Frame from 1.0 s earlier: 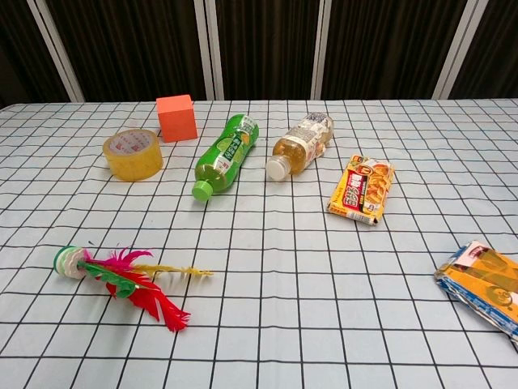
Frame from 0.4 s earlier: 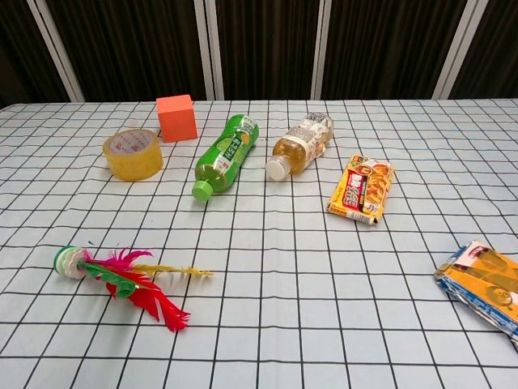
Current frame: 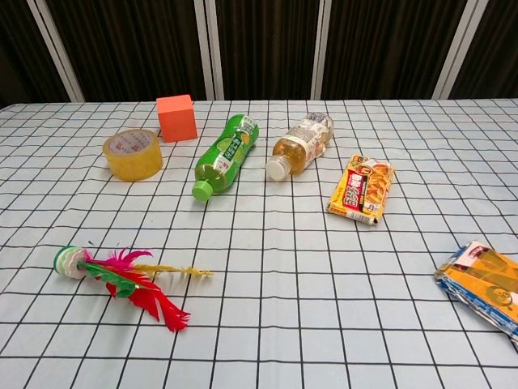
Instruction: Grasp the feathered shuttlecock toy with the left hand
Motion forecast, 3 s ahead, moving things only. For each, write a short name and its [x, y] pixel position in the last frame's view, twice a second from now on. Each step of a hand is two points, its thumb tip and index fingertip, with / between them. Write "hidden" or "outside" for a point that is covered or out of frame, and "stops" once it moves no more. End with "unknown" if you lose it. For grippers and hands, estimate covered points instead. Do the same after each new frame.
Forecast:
colorful feathered shuttlecock: [125, 280] [125, 280] [125, 280] [130, 269] [152, 231] [166, 219] [161, 219]
left robot hand: outside [86, 297]/[107, 258] [118, 299]/[128, 282] [124, 270]/[127, 266] [130, 211]/[132, 204] [126, 213]/[138, 173] [111, 235]/[145, 105]

